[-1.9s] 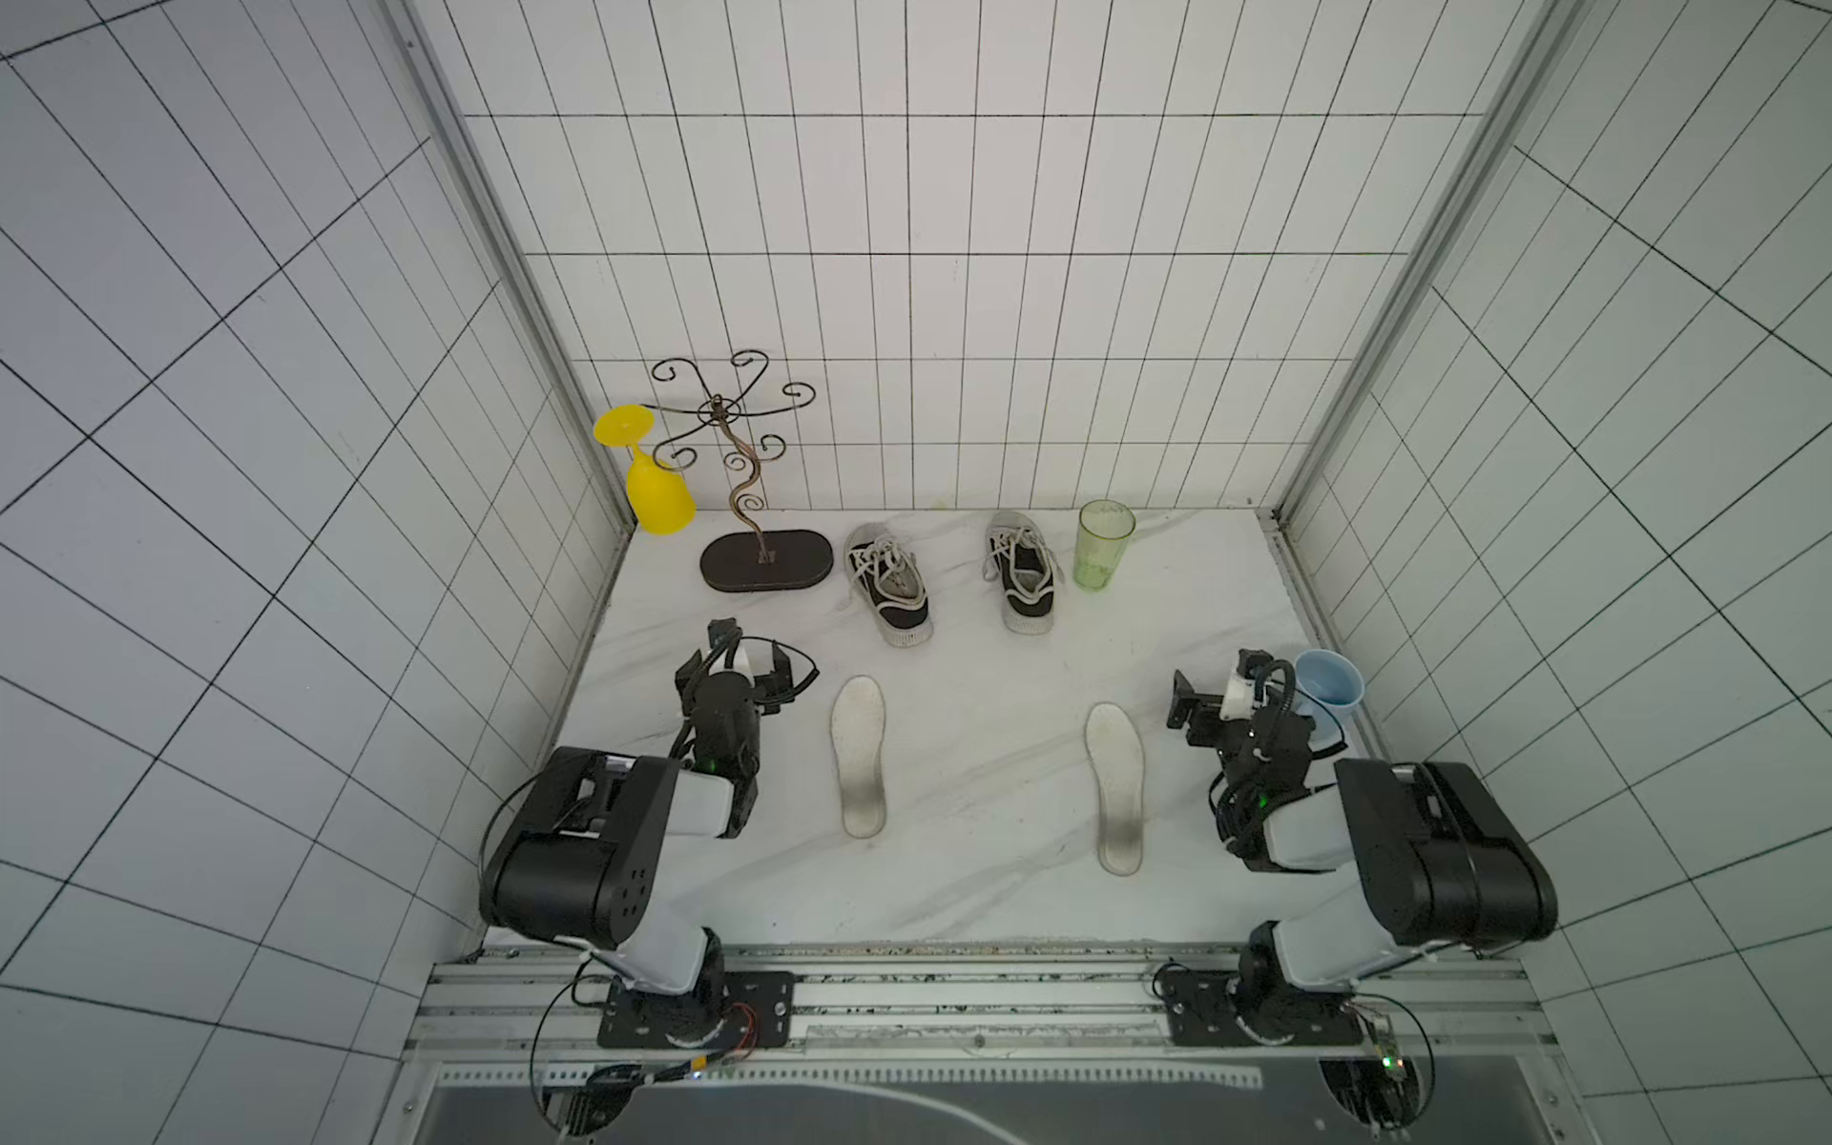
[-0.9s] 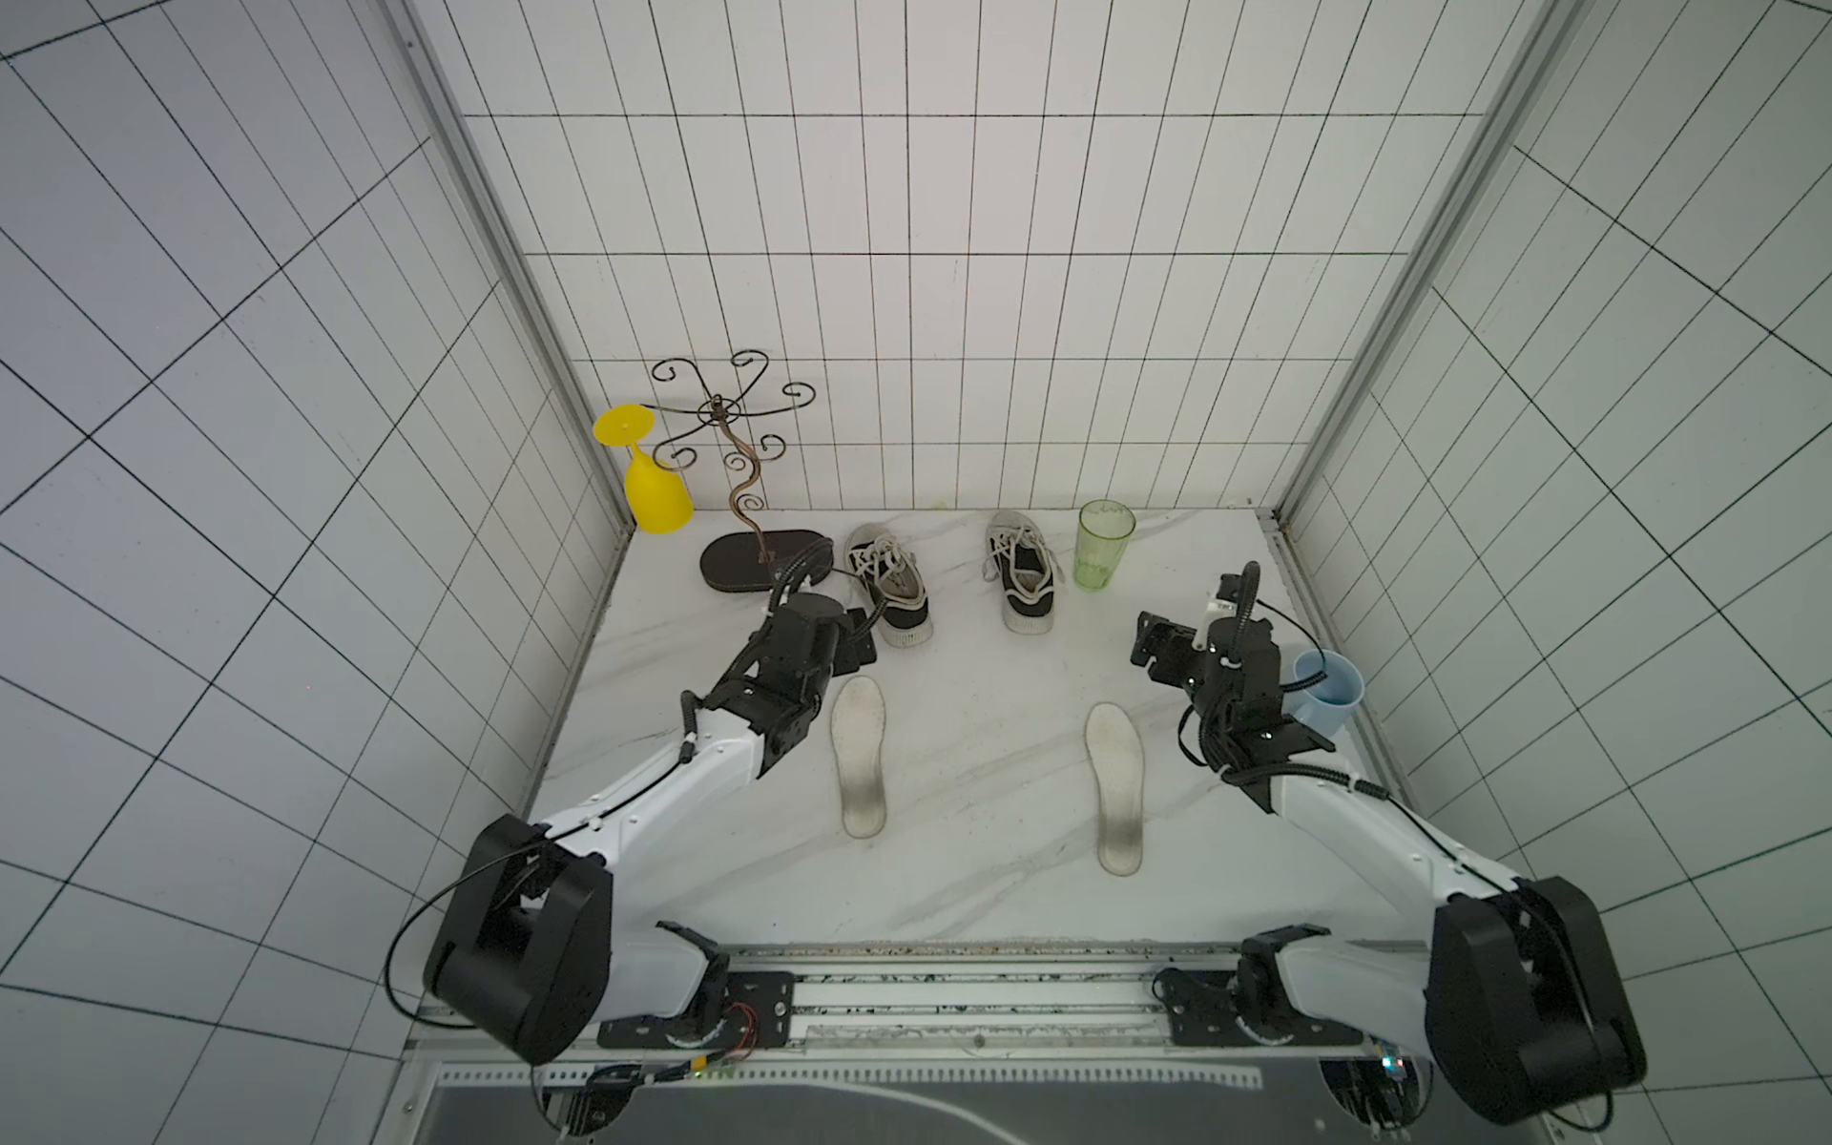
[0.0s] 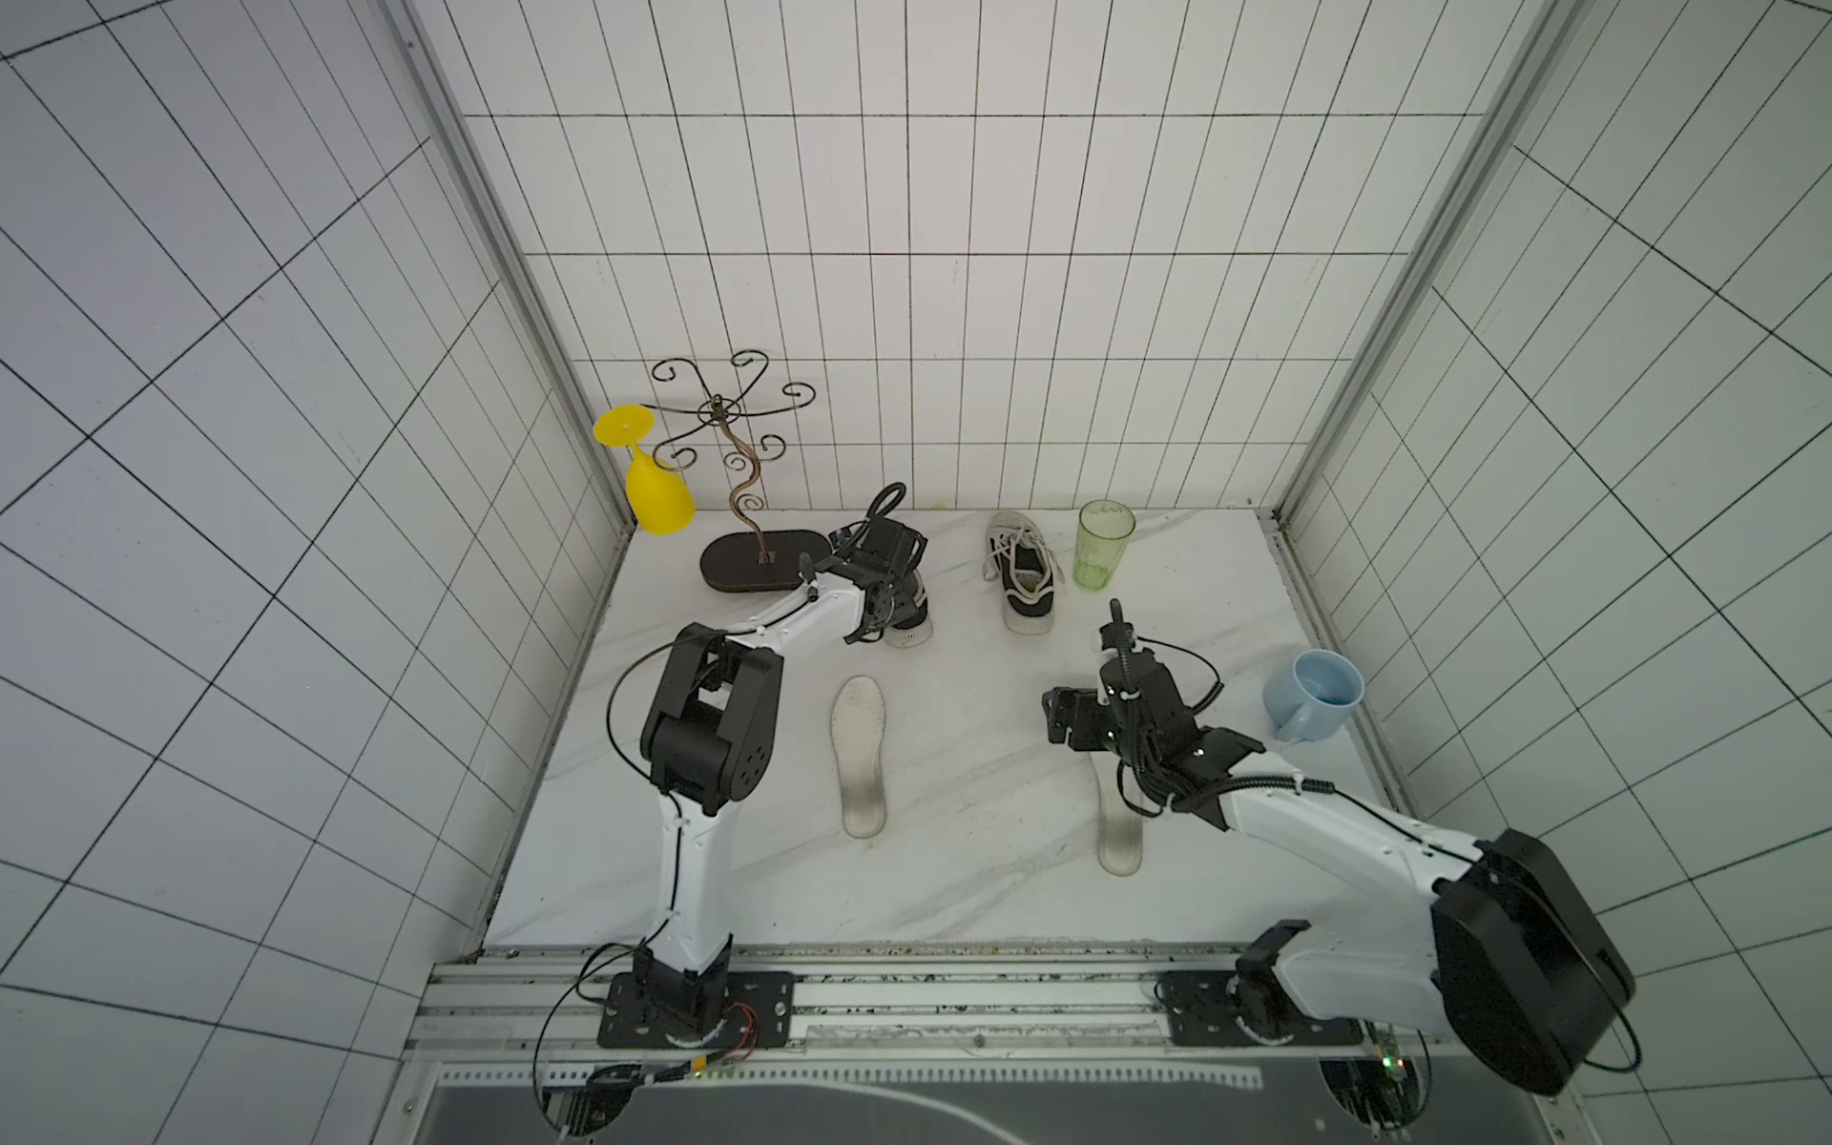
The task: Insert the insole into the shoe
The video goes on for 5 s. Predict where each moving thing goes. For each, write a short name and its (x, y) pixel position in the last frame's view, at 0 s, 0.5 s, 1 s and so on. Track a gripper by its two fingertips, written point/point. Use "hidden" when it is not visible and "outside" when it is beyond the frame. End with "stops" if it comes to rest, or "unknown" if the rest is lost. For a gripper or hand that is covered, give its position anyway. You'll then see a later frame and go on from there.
black and grey laced sneaker: (887, 584) (890, 613) (967, 707) (967, 709) (966, 709) (973, 711) stops
left gripper: (887, 604)/(910, 598) (879, 635)/(890, 633) (948, 727)/(959, 724) (948, 718)/(964, 713) (945, 708)/(967, 702) (948, 711)/(969, 703) (956, 733)/(970, 721) (962, 726)/(979, 711) (979, 711)/(998, 695) (989, 721)/(1003, 710) (992, 719)/(1006, 710)
right gripper: (1045, 701)/(1053, 733) (1039, 701)/(1048, 733) (1028, 690)/(1036, 724) (1006, 701)/(1015, 730) (993, 701)/(1002, 725) (1006, 690)/(1013, 711) (1021, 688)/(1028, 704) (1012, 681)/(1022, 697) (1021, 670)/(1034, 689) (1060, 666)/(1074, 689) (1064, 675)/(1078, 698)

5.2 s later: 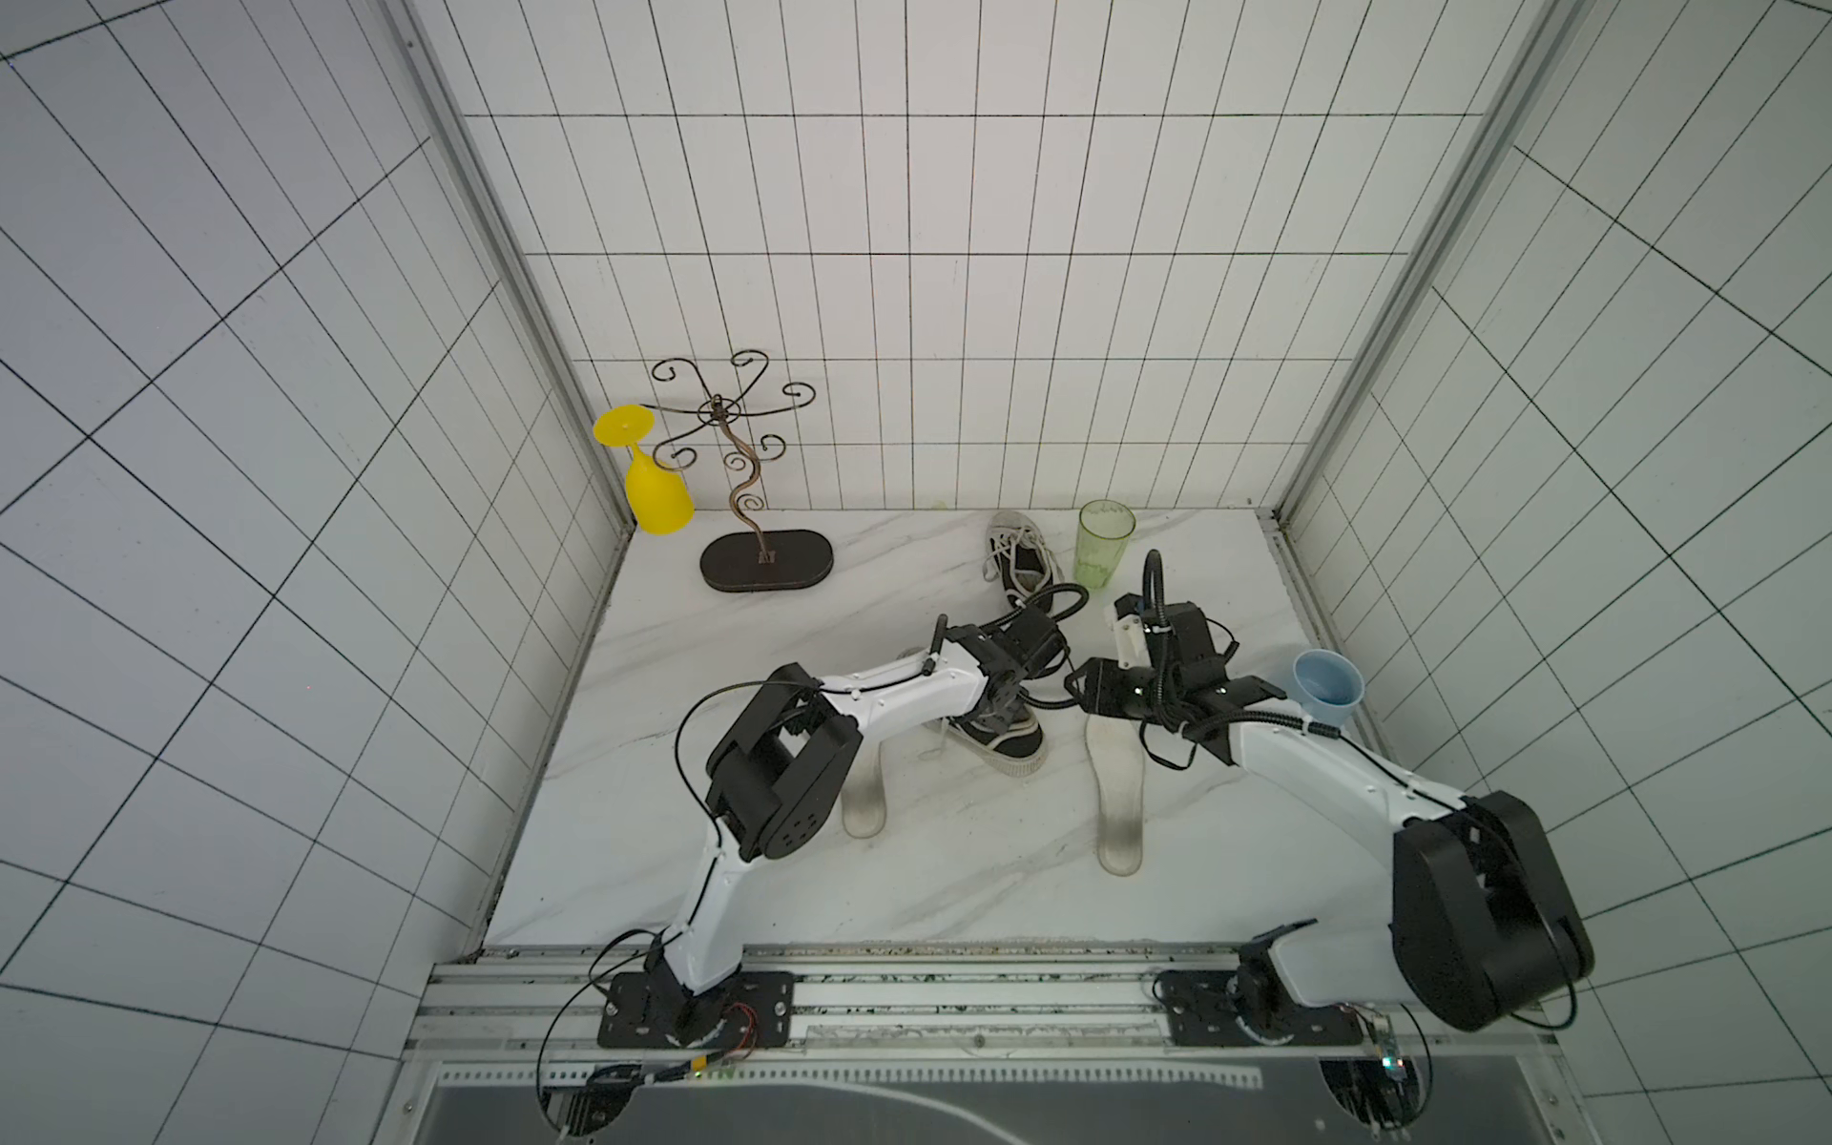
white insole: (859, 756) (859, 756) (859, 756) (859, 756) (859, 756) (859, 756) (859, 756) (859, 756) (861, 756) (871, 747) (875, 705)
left gripper: (993, 718)/(1008, 710) (979, 709)/(991, 700) (965, 699)/(975, 691) (950, 690)/(959, 681) (948, 687)/(956, 679) (945, 684)/(954, 676) (939, 667)/(950, 656) (879, 656)/(893, 633) (824, 747)/(861, 735) (848, 747)/(869, 735) (851, 706)/(865, 695)
right gripper: (1065, 678)/(1079, 701) (1059, 688)/(1072, 708) (1053, 697)/(1064, 715) (1048, 707)/(1056, 721) (1048, 710)/(1056, 724) (1048, 712)/(1056, 727) (1030, 696)/(1039, 710) (1025, 684)/(1036, 698) (1021, 666)/(1036, 684) (1009, 667)/(1024, 685) (955, 681)/(977, 701)

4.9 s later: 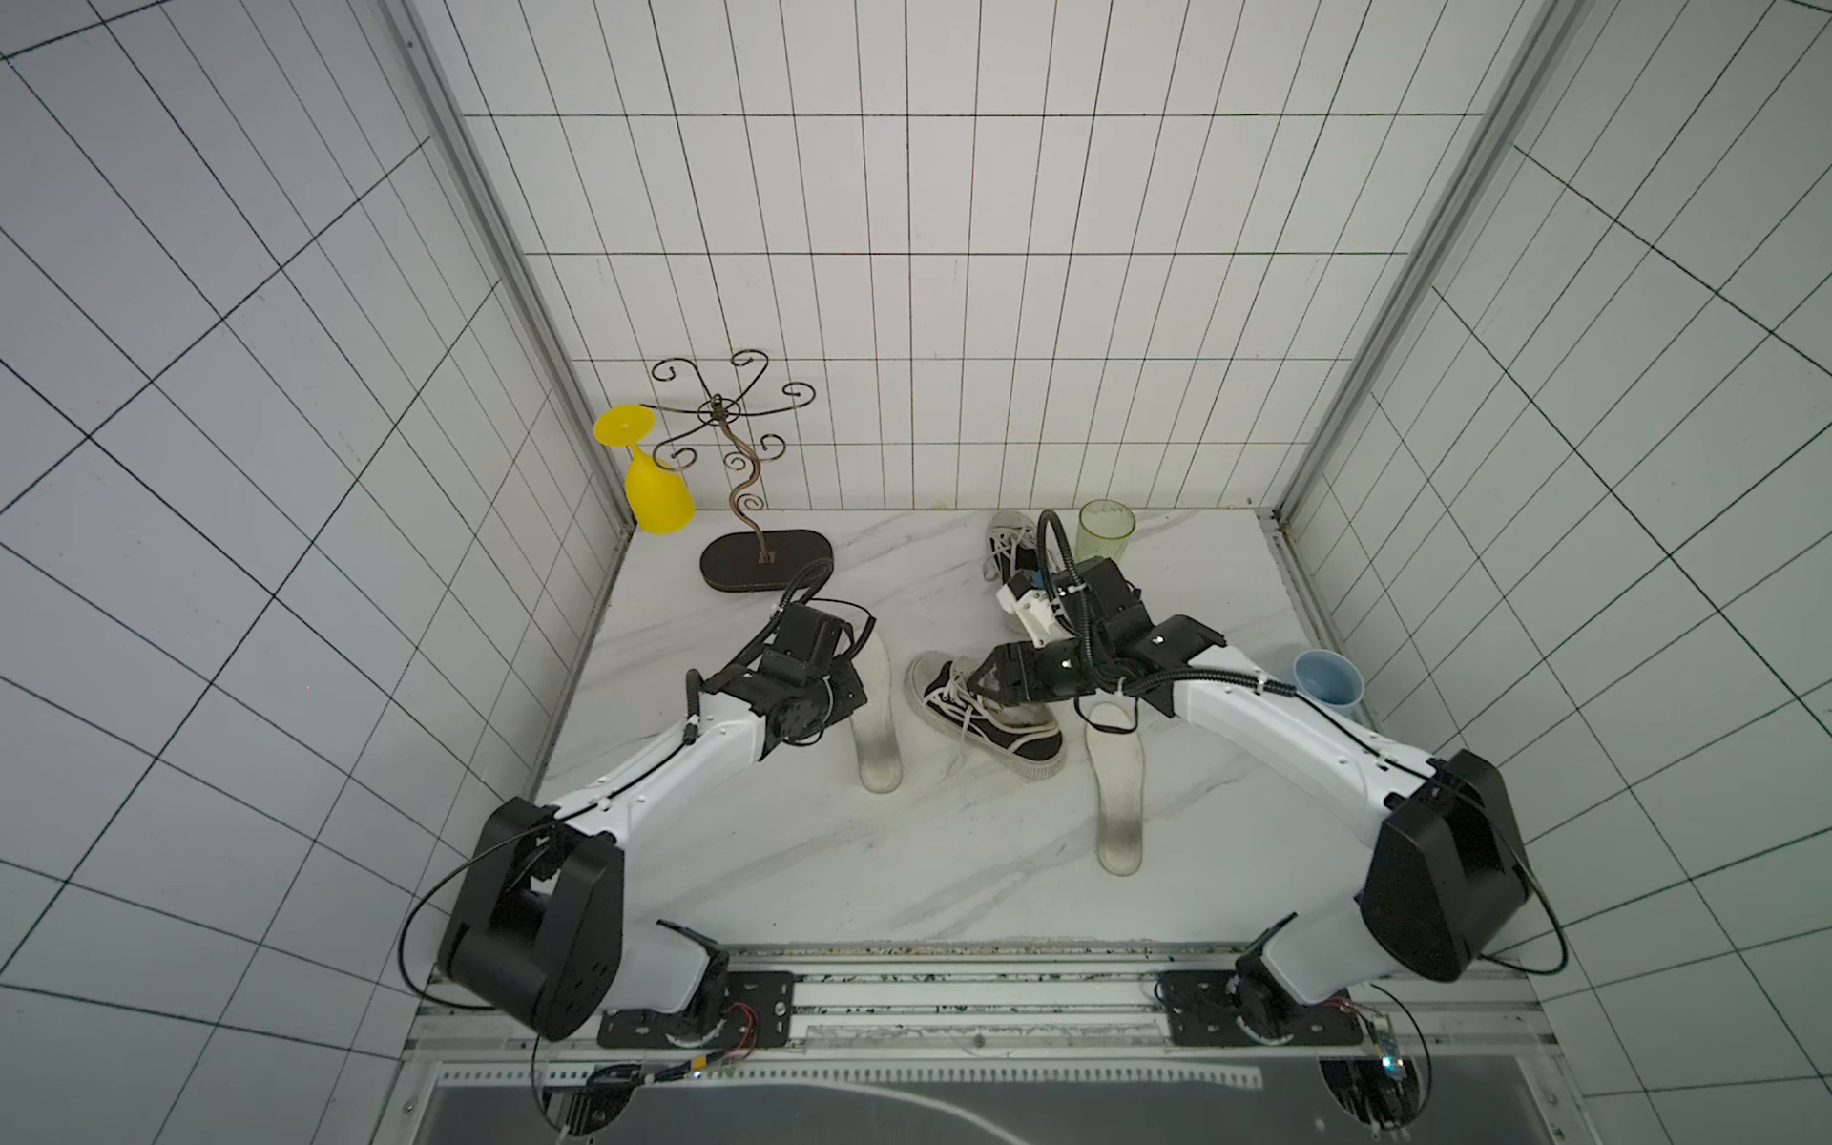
white insole: (873, 710) (882, 687) (890, 684) (905, 690) (935, 712) (949, 727) (950, 726) (950, 718) stops
left gripper: (850, 710)/(865, 698) (853, 690)/(867, 681) (859, 687)/(873, 678) (882, 684)/(893, 667) (900, 686)/(907, 673) (913, 696)/(918, 686) (916, 698)/(922, 690) (916, 693)/(922, 684) stops
right gripper: (967, 678)/(988, 698) (907, 693)/(933, 710) (893, 690)/(922, 704) (913, 698)/(942, 713) (950, 719)/(977, 733) (966, 732)/(992, 747) (955, 750)/(987, 771) (933, 773)/(976, 807) (931, 760)/(971, 795) (927, 750)/(965, 784) (922, 747)/(967, 790)

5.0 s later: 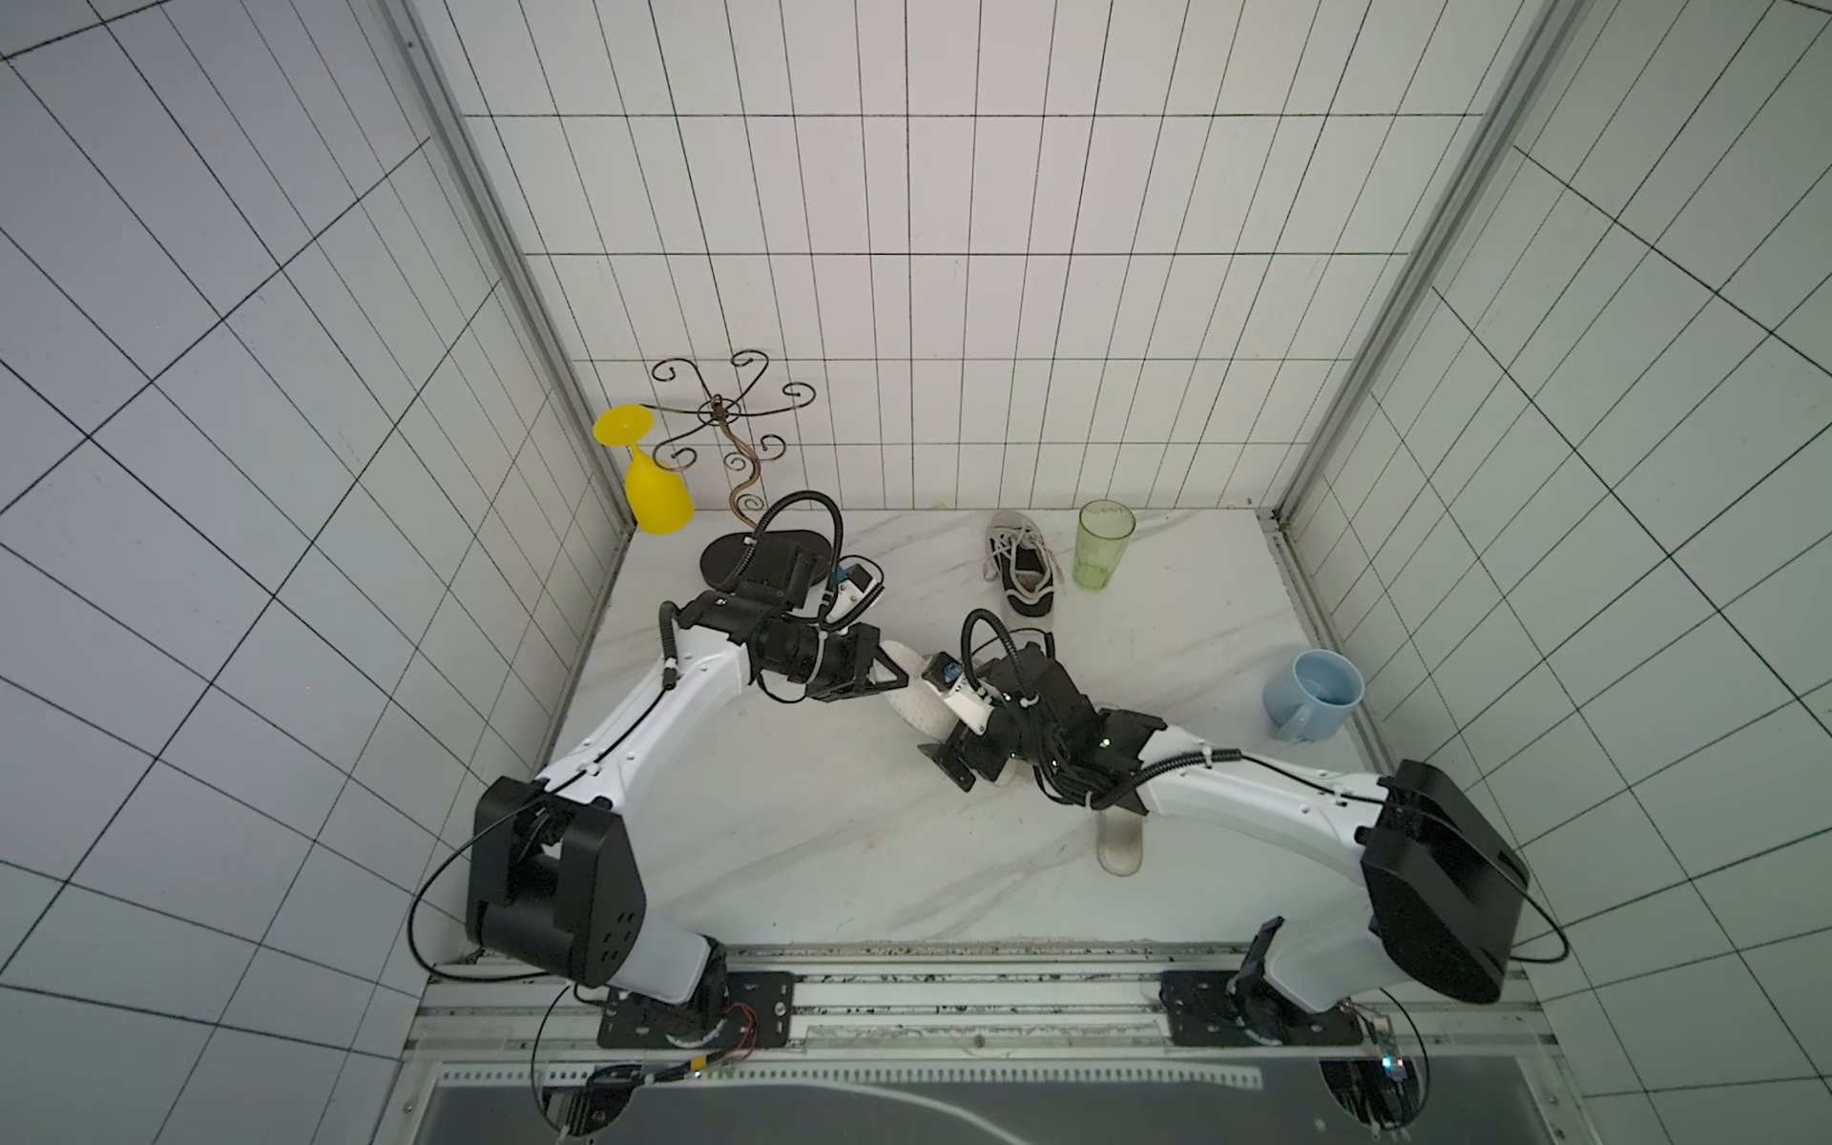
white insole: (942, 710) (942, 713) (948, 716) (982, 721) (1116, 647) (1131, 650) (1120, 673) (1075, 737) (1054, 756) (1041, 768) (1039, 767)
left gripper: (905, 684)/(910, 678) (905, 690)/(910, 681) (905, 690)/(910, 681) (879, 647)/(893, 630) (970, 716)/(990, 690) (985, 716)/(1011, 698) (976, 715)/(997, 704) (954, 713)/(966, 704) stops
right gripper: (922, 747)/(967, 790) (927, 747)/(973, 784) (942, 744)/(988, 781) (970, 741)/(1008, 776) (1102, 661)/(1116, 681) (1113, 661)/(1128, 684) (1104, 682)/(1119, 704) (1061, 745)/(1078, 762) (1040, 764)/(1055, 780) (1028, 778)/(1043, 792) (1030, 778)/(1044, 792)

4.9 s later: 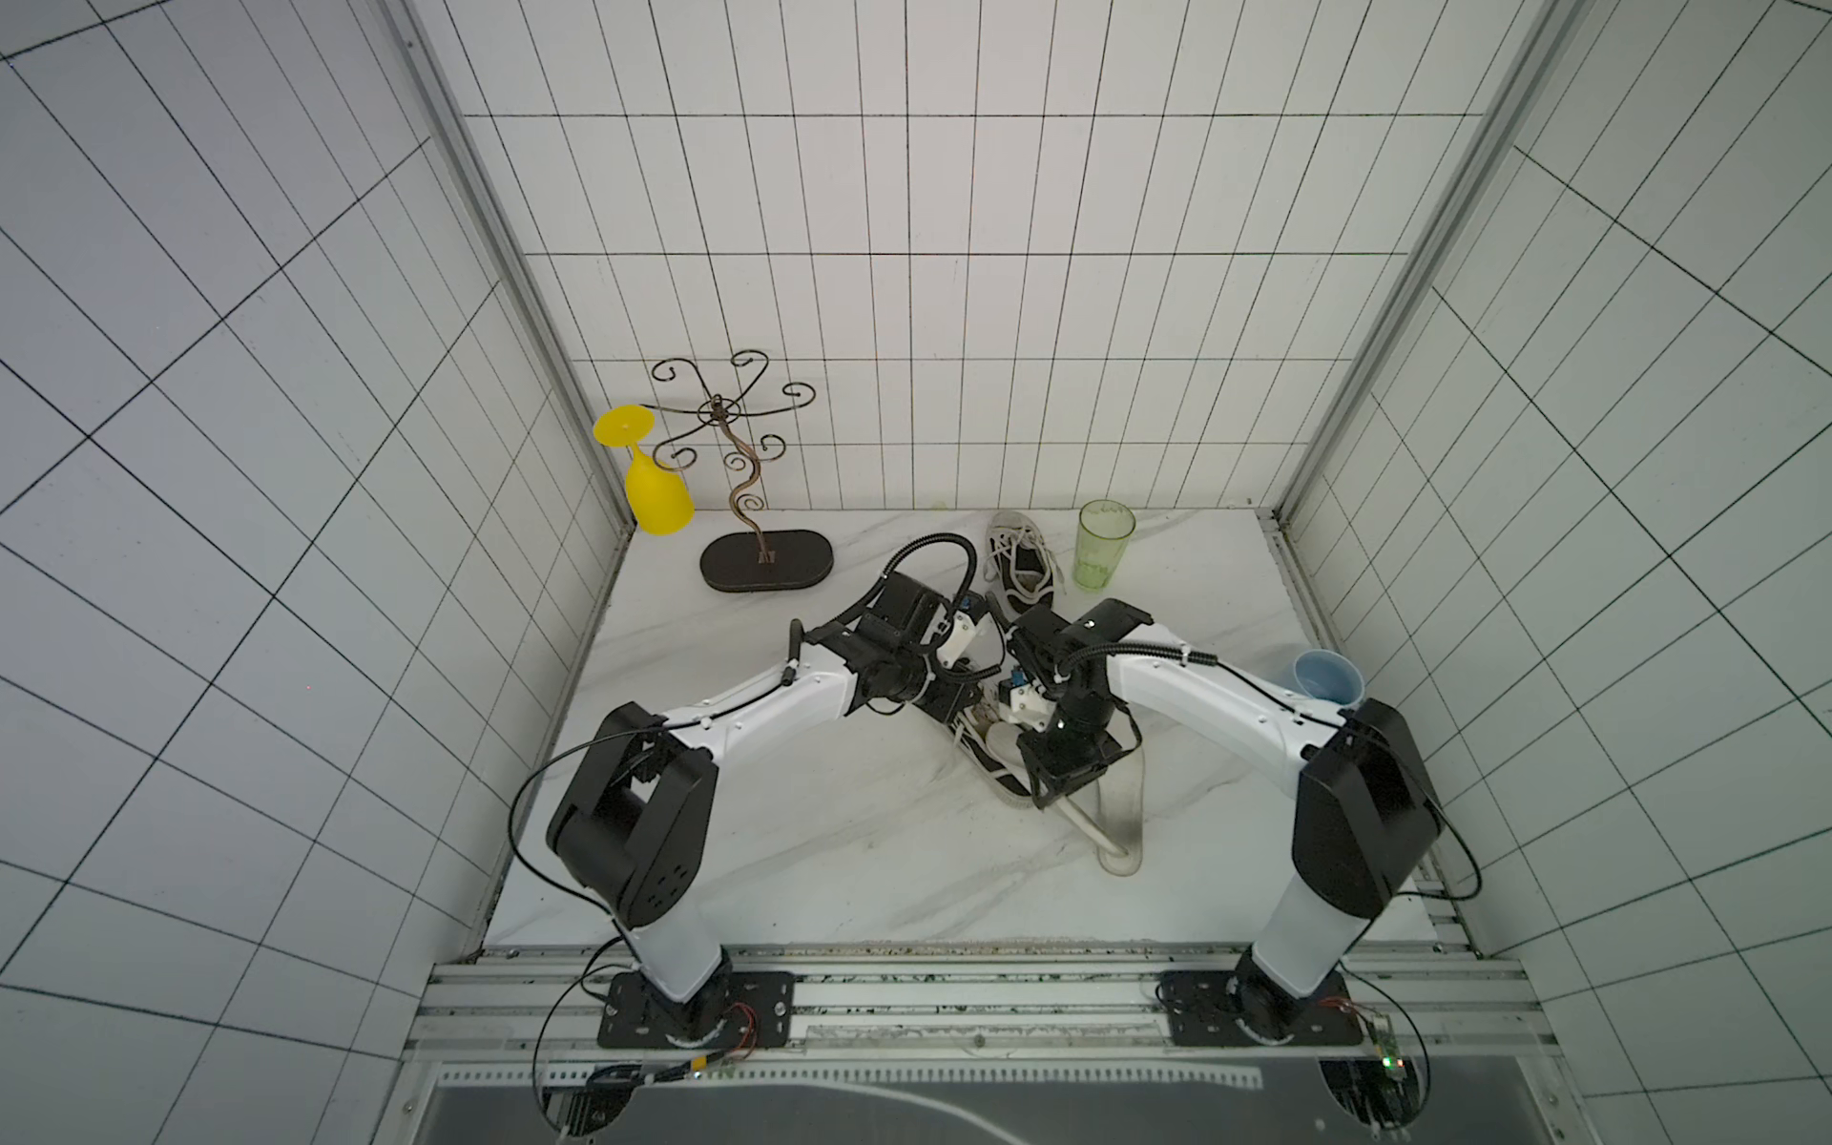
white insole: (1039, 770) (1039, 744) (1011, 713) (1002, 717) stops
right gripper: (1030, 781)/(1045, 796) (1028, 753)/(1042, 767) (1008, 727)/(1022, 741) (1005, 721)/(1026, 746) (1056, 721)/(1088, 741) (1053, 707)/(1075, 750) (1041, 702)/(1056, 757) (1032, 717)/(1043, 741) (1028, 716)/(1039, 729) stops

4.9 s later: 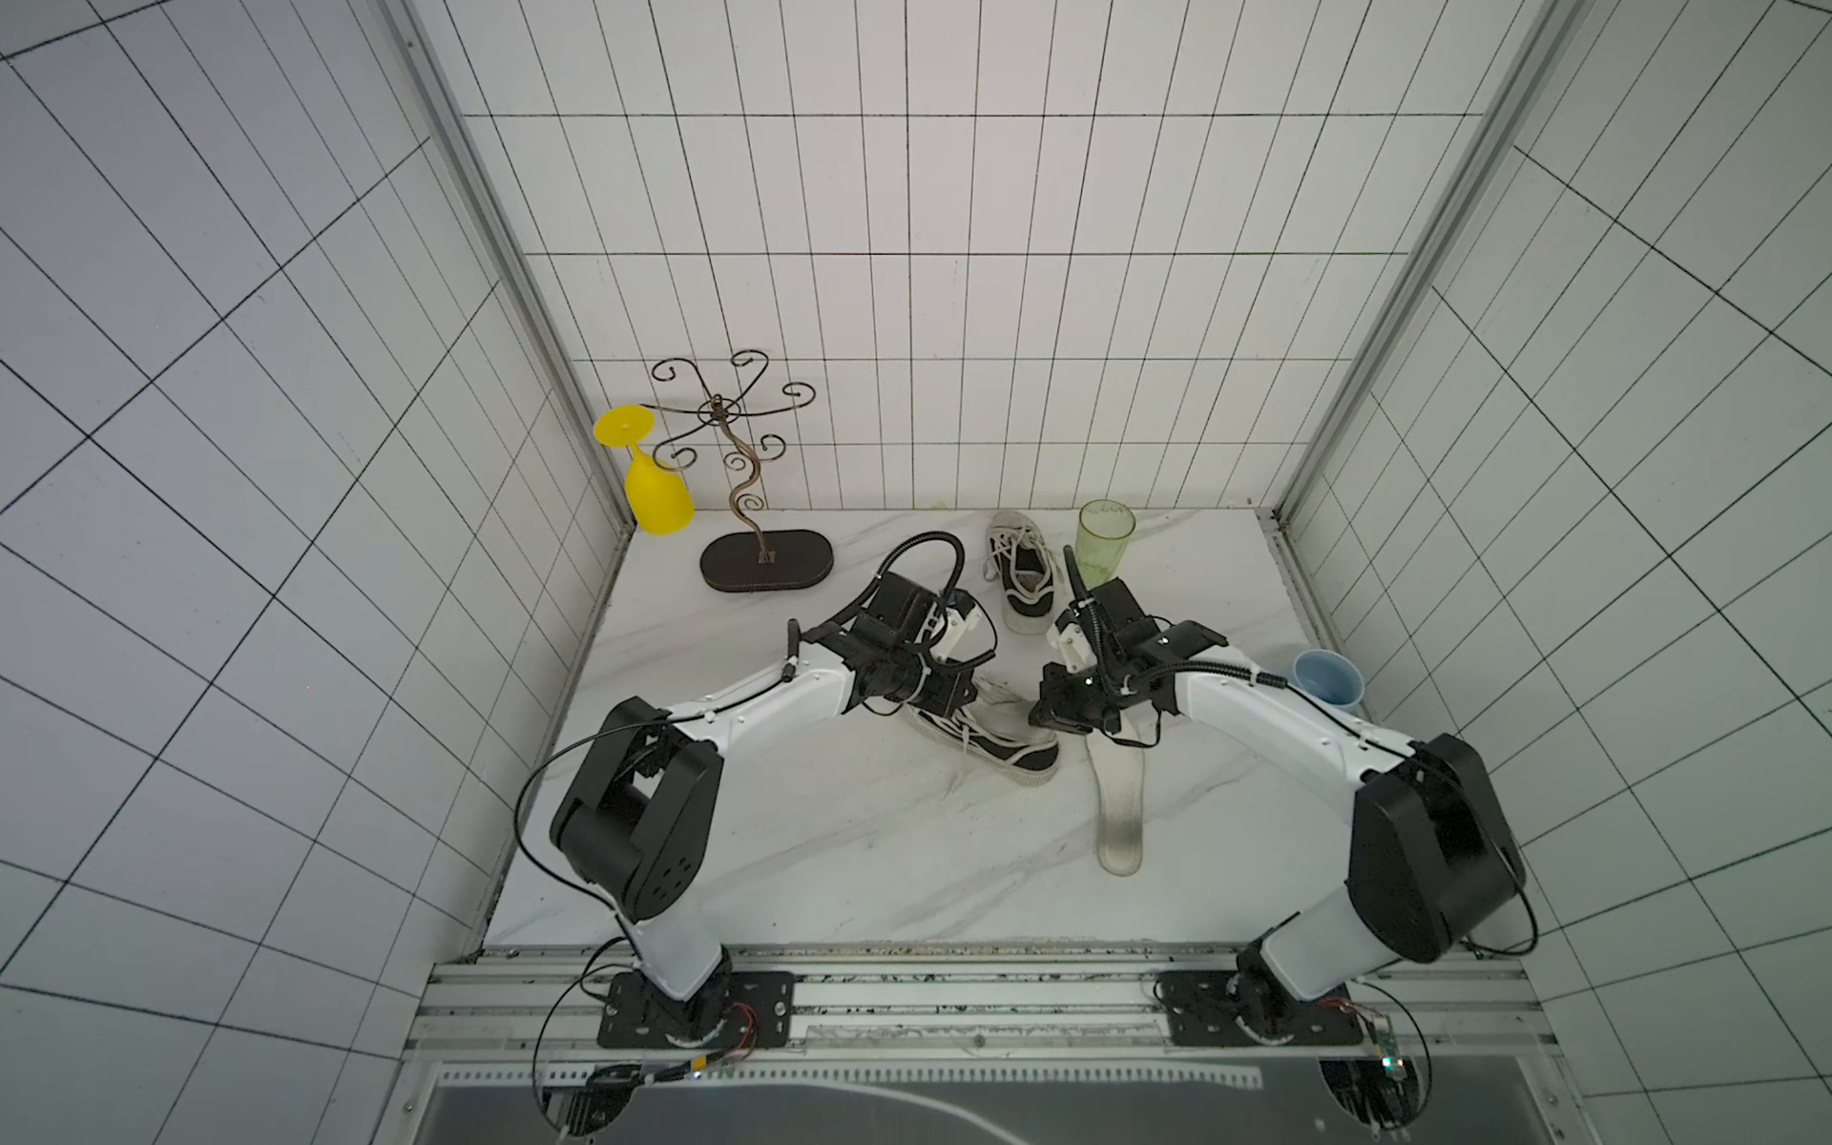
right gripper: (1030, 716)/(1039, 724) (1005, 701)/(1013, 713) (1002, 715)/(1010, 725) (1000, 724)/(1009, 734) (1013, 710)/(1021, 722) (1029, 705)/(1038, 720) (1018, 713)/(1027, 727) (1005, 712)/(1015, 726) (995, 713)/(1007, 726) (999, 702)/(1011, 713) (1006, 685)/(1018, 696)

